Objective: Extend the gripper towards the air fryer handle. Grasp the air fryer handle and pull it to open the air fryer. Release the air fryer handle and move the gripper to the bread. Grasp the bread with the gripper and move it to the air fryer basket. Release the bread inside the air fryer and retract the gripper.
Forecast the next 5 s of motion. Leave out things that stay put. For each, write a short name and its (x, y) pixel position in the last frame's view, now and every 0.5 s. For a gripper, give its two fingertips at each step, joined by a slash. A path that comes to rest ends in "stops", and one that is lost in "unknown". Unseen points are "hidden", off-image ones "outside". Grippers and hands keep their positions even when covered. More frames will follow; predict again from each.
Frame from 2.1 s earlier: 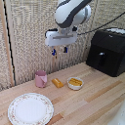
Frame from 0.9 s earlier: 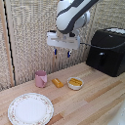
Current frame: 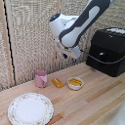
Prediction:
black air fryer basket: (105, 60) (105, 60) (105, 60) (105, 60) (105, 60) (105, 60) (105, 60) (105, 60) (105, 60) (105, 61) (102, 61)
gripper: (74, 61)/(67, 58) (80, 58)/(72, 55) (86, 56)/(79, 53) (93, 59)/(85, 56) (99, 61)/(91, 58) (102, 61)/(94, 58) (106, 60)/(97, 58) (103, 61)/(99, 60) (103, 62)/(99, 61) (102, 62)/(98, 62) (99, 63)/(95, 62)

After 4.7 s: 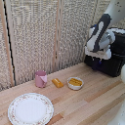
black air fryer basket: (104, 61) (101, 61) (99, 63) (98, 64) (98, 65) (97, 66) stops
gripper: (101, 63)/(97, 62) (97, 64)/(93, 63) (95, 65)/(91, 64) (92, 68)/(88, 66) (91, 69)/(88, 67) (92, 69)/(86, 67) (93, 64)/(84, 61) (88, 57)/(79, 54) (83, 56)/(72, 55) (76, 59)/(65, 60) (68, 65)/(58, 67)

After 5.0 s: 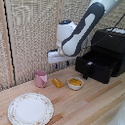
small golden bread: (58, 83) (58, 83) (58, 83) (58, 83) (58, 83) (58, 82) (59, 81) (63, 69) (68, 58) (73, 51) (76, 46)
pink mug: (41, 79) (41, 79) (41, 80) (41, 80) (40, 81) (40, 82) (40, 82) (41, 82) (42, 82) stops
gripper: (68, 65)/(58, 67) (66, 72)/(57, 76) (62, 75)/(53, 79) (63, 79)/(54, 82) (64, 81)/(55, 84) (62, 81)/(56, 84) (62, 79)/(56, 81) (64, 66)/(59, 69) (70, 56)/(64, 58) (76, 49)/(69, 51) (79, 45)/(72, 47)

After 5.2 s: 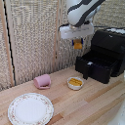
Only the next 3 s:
small golden bread: (78, 45) (87, 42) (95, 45) (96, 52) hidden hidden hidden
gripper: (81, 44)/(74, 45) (91, 41)/(84, 41) (101, 44)/(93, 44) (101, 52)/(94, 52) (100, 57)/(94, 57) (99, 62)/(92, 61) (101, 57)/(91, 57)

